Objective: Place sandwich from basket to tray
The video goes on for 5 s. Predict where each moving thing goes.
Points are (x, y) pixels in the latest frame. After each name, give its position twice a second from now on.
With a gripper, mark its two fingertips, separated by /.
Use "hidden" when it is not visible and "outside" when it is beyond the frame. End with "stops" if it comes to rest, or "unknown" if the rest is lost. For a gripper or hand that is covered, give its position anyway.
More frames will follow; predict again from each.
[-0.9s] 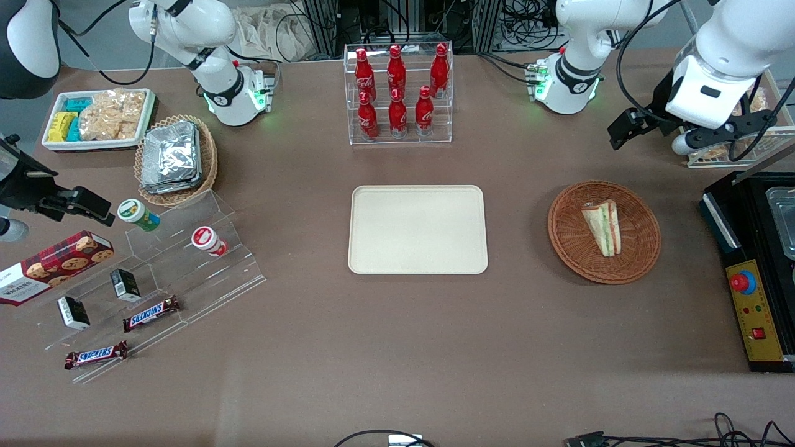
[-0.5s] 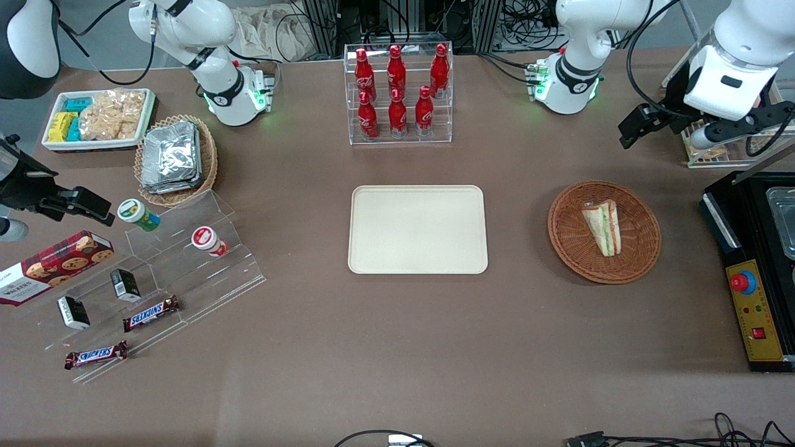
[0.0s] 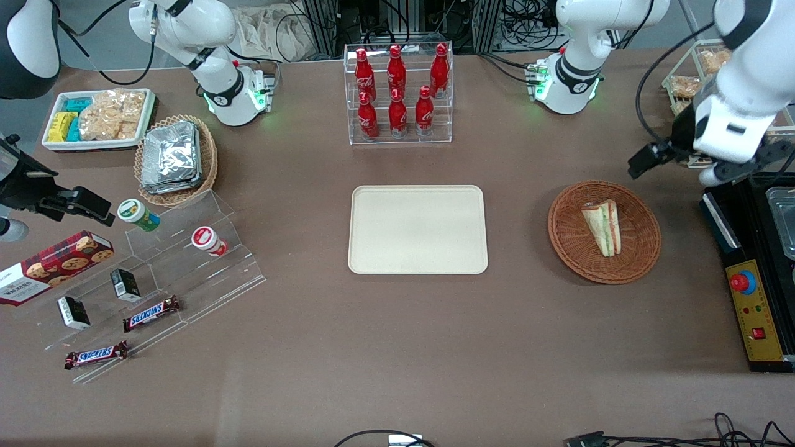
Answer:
wrapped triangular sandwich: (602, 227) (602, 227) (602, 227) (602, 227) (602, 227) (624, 217) (664, 179) (664, 167) (598, 171) (548, 191) (499, 210)
gripper: (634, 174)/(675, 157) (597, 205)/(631, 191) (592, 215)/(625, 203) (592, 224)/(622, 214) (599, 223)/(612, 218) (620, 212)/(628, 209) (663, 163)/(674, 160) (663, 151)/(675, 149) (593, 154)/(605, 152) (497, 170)/(509, 170) (461, 193)/(470, 194)

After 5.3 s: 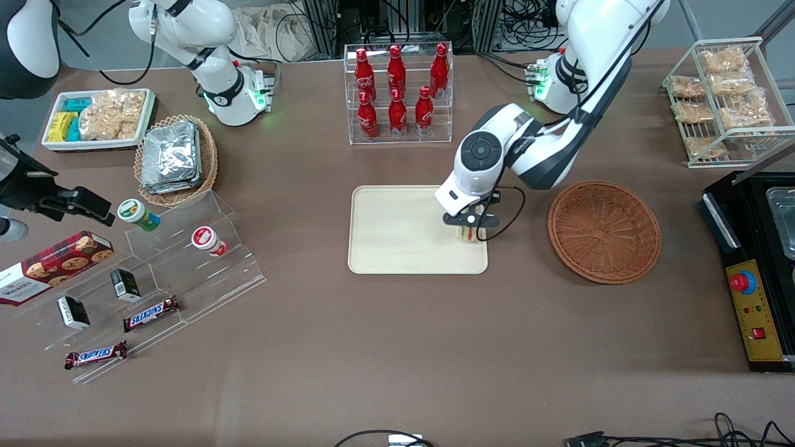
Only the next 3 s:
gripper: (466, 205)/(474, 206) (463, 214)/(471, 214) (453, 214)/(481, 214) (451, 215)/(484, 214) (459, 214)/(496, 210) (538, 184)/(585, 180) (642, 176)/(691, 167)

